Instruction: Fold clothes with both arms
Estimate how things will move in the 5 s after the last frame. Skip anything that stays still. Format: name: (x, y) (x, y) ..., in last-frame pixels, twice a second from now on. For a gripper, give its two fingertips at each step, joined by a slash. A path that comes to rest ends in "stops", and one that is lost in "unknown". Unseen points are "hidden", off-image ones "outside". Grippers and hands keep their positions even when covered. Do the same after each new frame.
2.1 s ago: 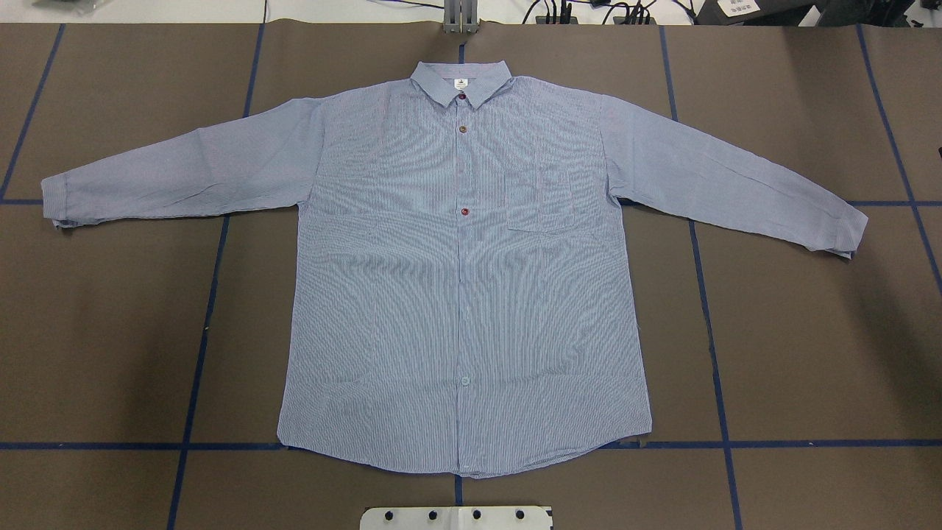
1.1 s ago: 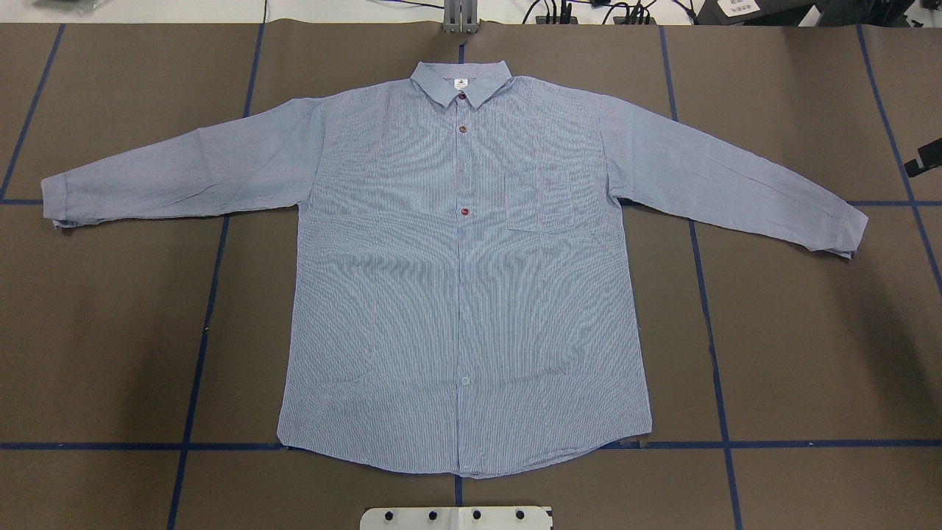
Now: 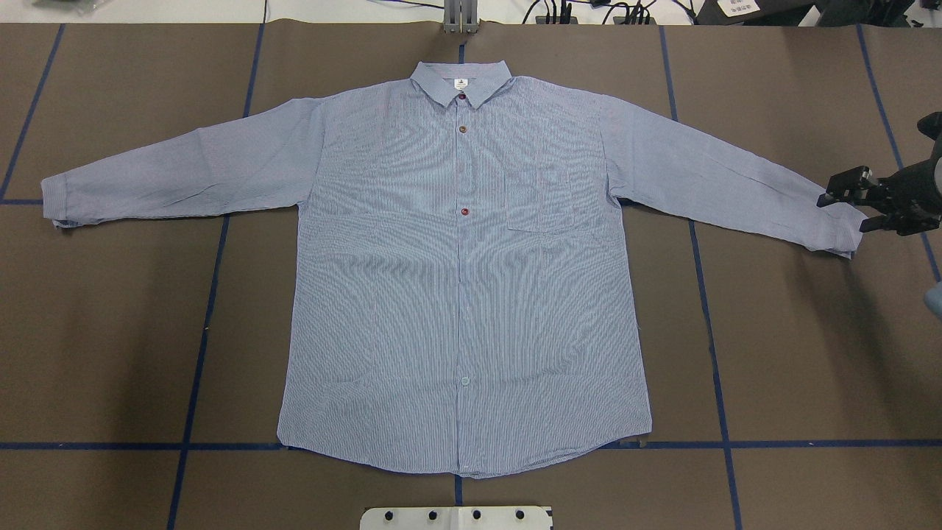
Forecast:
blue striped shirt: (461, 255) (461, 255) (461, 255) (461, 255) (461, 255) (461, 255) (460, 255) (459, 255) (452, 255) (444, 256) (439, 258)
robot's right gripper: (820, 202)/(861, 225) (836, 228)/(874, 251) (841, 234)/(875, 256) (837, 233)/(871, 255) (834, 233)/(868, 254) (834, 236)/(862, 254) (843, 244)/(849, 248) (827, 229)/(828, 229) (729, 186)/(730, 186) (590, 162)/(591, 162) (478, 152)/(478, 152)

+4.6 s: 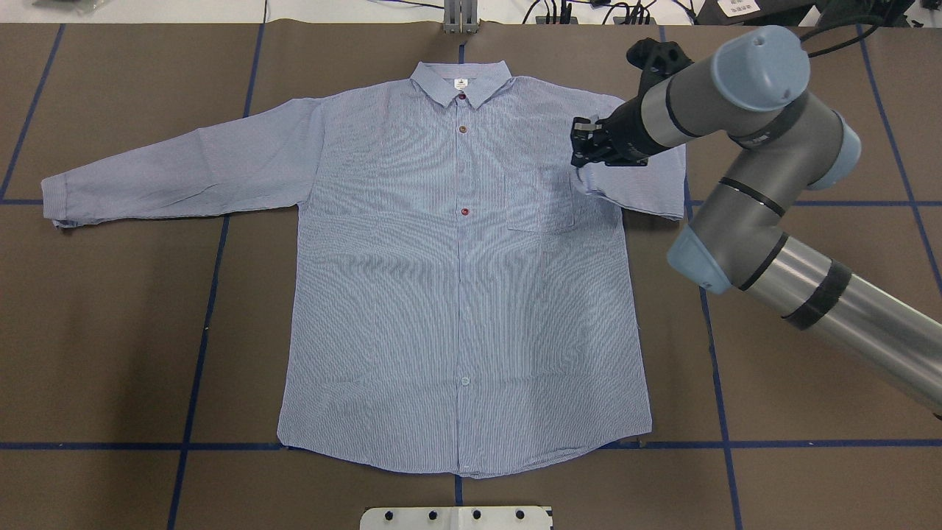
robot's left gripper: outside outside outside outside outside outside outside outside outside/(4, 187) (17, 198)/(51, 196) (47, 217)/(72, 216)
robot's right gripper: (572, 160)/(572, 161) (465, 151)/(466, 151) (409, 157)/(410, 157) (396, 165)/(396, 165) (385, 157)/(386, 157) (375, 150)/(383, 152) (340, 131)/(395, 153) (412, 119)/(462, 146) (489, 112)/(537, 141) (507, 108)/(555, 138) (511, 110)/(559, 139)

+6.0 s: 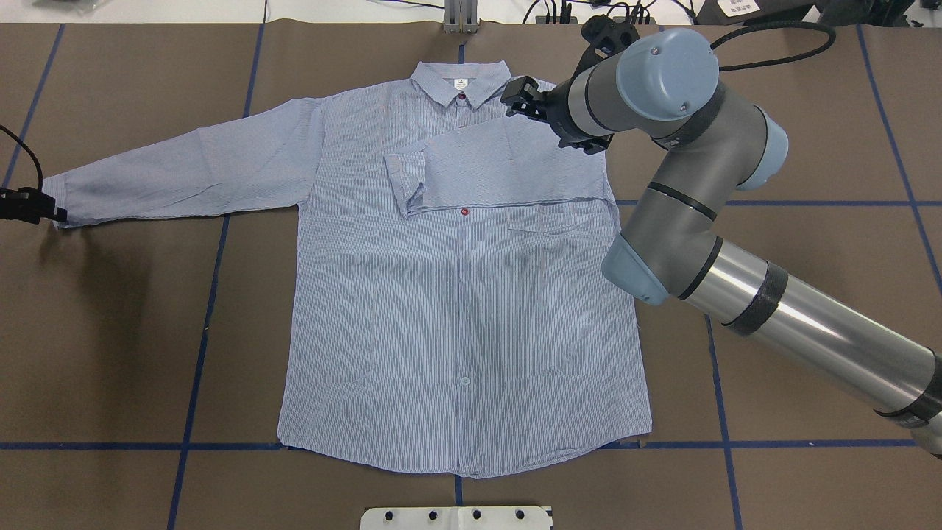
blue striped shirt: (430, 264) (430, 264) (435, 264) (444, 266) (452, 270) (456, 272) stops
robot's left gripper: (35, 218)/(66, 216) (54, 214)/(57, 214) (87, 174)/(87, 174) (192, 105)/(193, 105) (351, 119)/(351, 119) (435, 127)/(435, 127) (475, 145)/(475, 145) (498, 161)/(502, 159) (503, 176)/(526, 168) (470, 183)/(509, 169) (394, 170)/(432, 158)
robot's right gripper: (511, 112)/(558, 140) (511, 114)/(559, 142) (519, 119)/(567, 147) (556, 123)/(603, 148) (598, 125)/(645, 149) (628, 132)/(676, 154) (638, 138)/(685, 160) (661, 154)/(709, 175) (670, 162)/(717, 183) (654, 167)/(697, 195) (610, 247)/(650, 282)

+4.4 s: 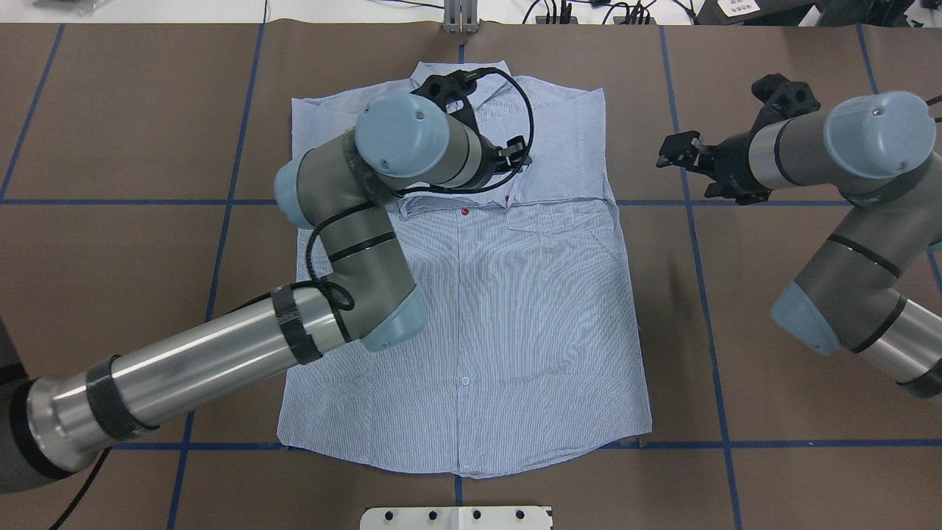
robot's left gripper: (479, 182)/(518, 168) (405, 175)/(443, 162) (323, 149)/(361, 142) (304, 148)/(343, 142) (301, 149)/(341, 143) (300, 151)/(341, 144) (300, 151)/(341, 144) (300, 151)/(340, 144) (284, 200)/(327, 186) (281, 318)/(330, 297) (275, 393)/(323, 371)
robot's right gripper: (658, 164)/(703, 190) (615, 231)/(656, 266) (582, 351)/(625, 386) (599, 402)/(639, 435) (620, 406)/(658, 437) (624, 409)/(662, 439) (625, 412)/(654, 435) (639, 422)/(640, 422) stops

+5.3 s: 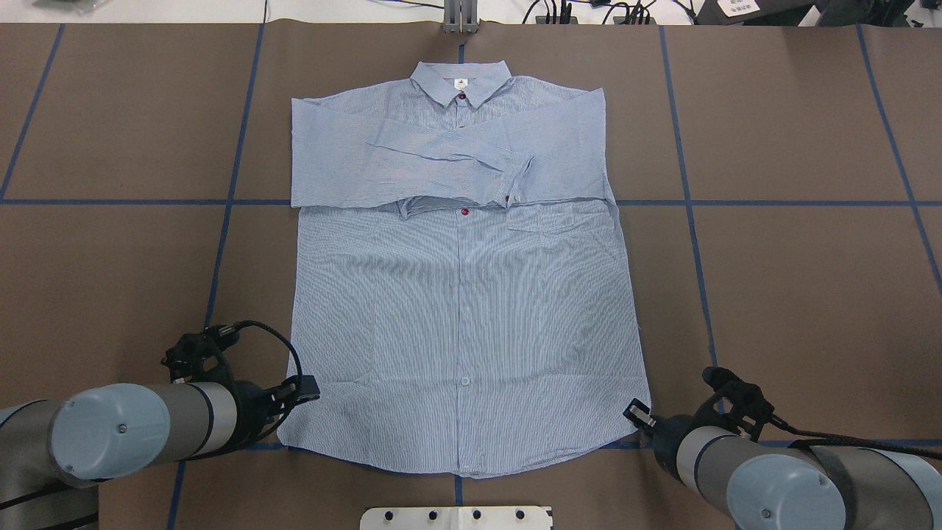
blue striped shirt: (461, 275) (461, 275) (461, 275) (460, 279) (459, 285) (458, 291) (454, 303) (452, 295) (451, 257) (449, 225) (448, 220)
robot's left gripper: (271, 413)/(316, 390) (276, 433)/(316, 413) (275, 435)/(313, 415) (292, 428)/(303, 422) (300, 425)/(301, 425) (292, 439)/(292, 439) (271, 460)/(272, 460) (277, 445)/(278, 445) (263, 358)/(264, 358) (238, 324)/(239, 323) (232, 308)/(233, 307)
robot's right gripper: (638, 420)/(639, 421) (639, 420)/(640, 421) (639, 421)/(640, 421) (639, 421)/(640, 422) (638, 421)/(639, 422) (633, 428)/(634, 428) (639, 447)/(640, 448) (637, 417)/(638, 417) (649, 340)/(650, 341) (667, 288)/(668, 289) (661, 264)/(661, 265)

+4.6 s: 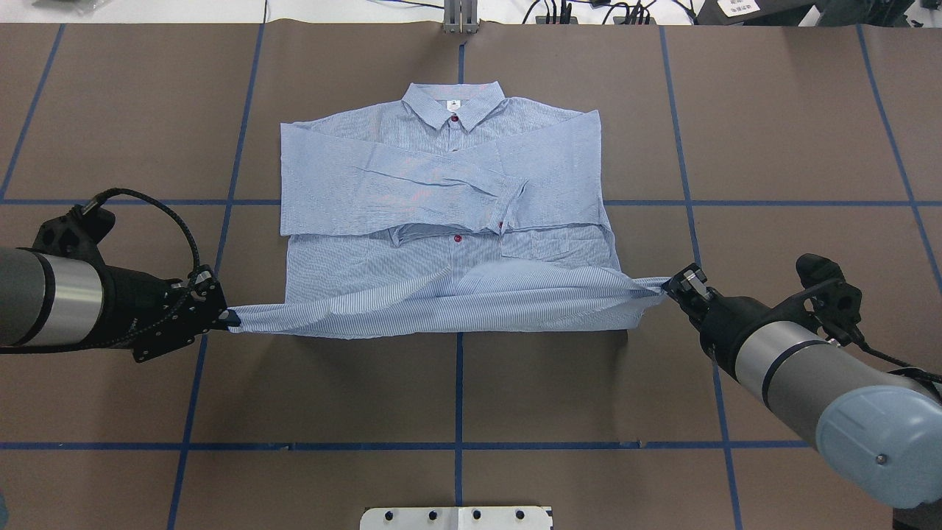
blue striped shirt: (449, 222) (448, 220) (447, 213) (444, 202) (441, 195) (437, 185) (437, 179) (437, 175) stops
robot's left gripper: (236, 321)/(237, 320) (232, 303)/(232, 303) (255, 228)/(256, 227) (250, 162)/(250, 161) (262, 139)/(263, 139) (269, 118)/(270, 117) (287, 100)/(288, 99) (281, 103)/(282, 103) (281, 104)/(282, 104) (279, 106)/(284, 101) (274, 93)/(282, 86)
robot's right gripper: (668, 284)/(669, 285) (658, 261)/(659, 262) (634, 211)/(634, 212) (631, 154)/(632, 155) (612, 137)/(612, 138) (608, 133)/(608, 134) (595, 132)/(595, 133) (596, 120)/(597, 121) (607, 106)/(608, 107) (608, 106)/(608, 106) (594, 93)/(599, 102)

